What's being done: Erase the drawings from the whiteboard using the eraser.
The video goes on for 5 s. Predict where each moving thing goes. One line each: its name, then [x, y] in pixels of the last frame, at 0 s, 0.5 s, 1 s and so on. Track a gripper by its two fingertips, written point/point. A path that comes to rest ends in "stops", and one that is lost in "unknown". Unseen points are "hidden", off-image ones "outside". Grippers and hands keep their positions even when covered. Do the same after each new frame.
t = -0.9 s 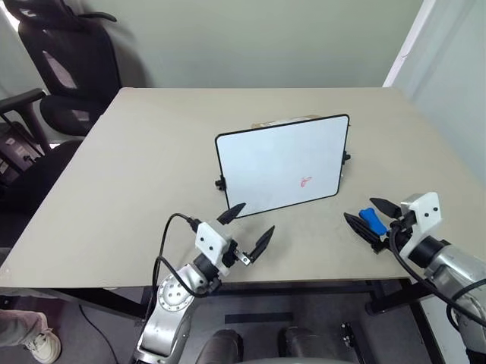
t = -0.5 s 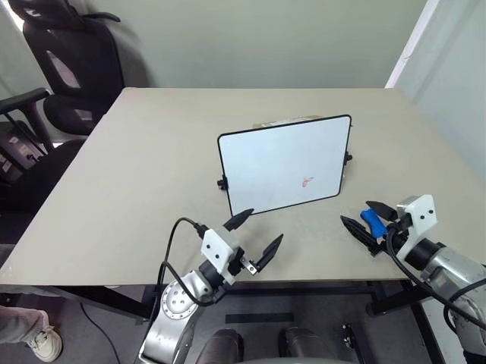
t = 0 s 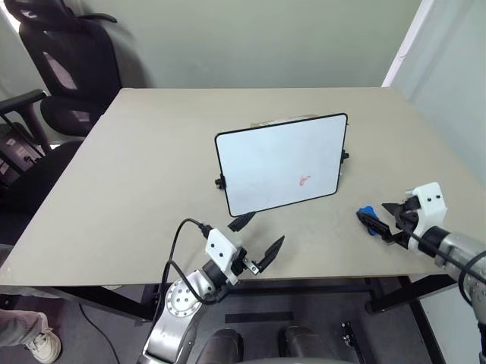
blue bone-shaped eraser: [371, 221] [375, 224] [375, 222] [353, 199] [313, 183] [309, 192] [310, 175] [308, 171] [305, 172] [296, 177] [309, 181]
right gripper: [356, 212]/[381, 204] [365, 221]/[390, 217] [368, 221]/[382, 218] [348, 201]/[358, 198] [308, 185]/[317, 181] [304, 194]/[313, 190] [306, 178]/[314, 173] [303, 173]/[312, 169] [300, 174]/[309, 169] [291, 179]/[300, 174] [304, 184]/[312, 179]

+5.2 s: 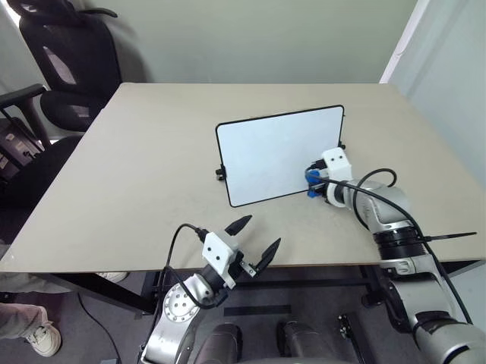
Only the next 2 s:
blue bone-shaped eraser: [314, 183] [331, 181] [352, 194] [358, 213] [361, 216]
right gripper: [309, 186]/[317, 181] [326, 184]/[334, 180] [347, 196]/[356, 193] [353, 209]/[369, 202] [353, 203]/[380, 191]

